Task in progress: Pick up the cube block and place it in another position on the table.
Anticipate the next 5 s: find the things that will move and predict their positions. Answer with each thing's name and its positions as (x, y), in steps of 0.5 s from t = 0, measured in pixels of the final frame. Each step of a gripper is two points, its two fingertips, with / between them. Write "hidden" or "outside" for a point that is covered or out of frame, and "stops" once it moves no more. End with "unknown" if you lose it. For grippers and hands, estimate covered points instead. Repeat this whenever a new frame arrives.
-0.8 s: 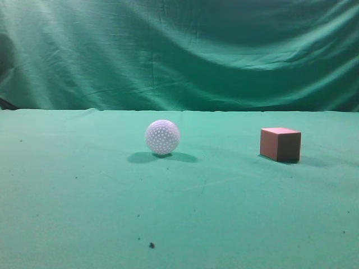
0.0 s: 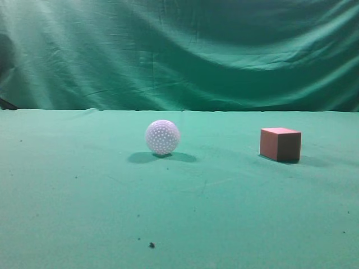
red cube block: (280, 145) (280, 145) (280, 145) (280, 145) (280, 145) (280, 142) (278, 85) (279, 112) (279, 123) stops
black robot gripper: outside outside outside outside outside (262, 144)/(308, 137) (272, 87)/(298, 86) (272, 113)/(297, 114) (272, 105)/(296, 107) outside outside

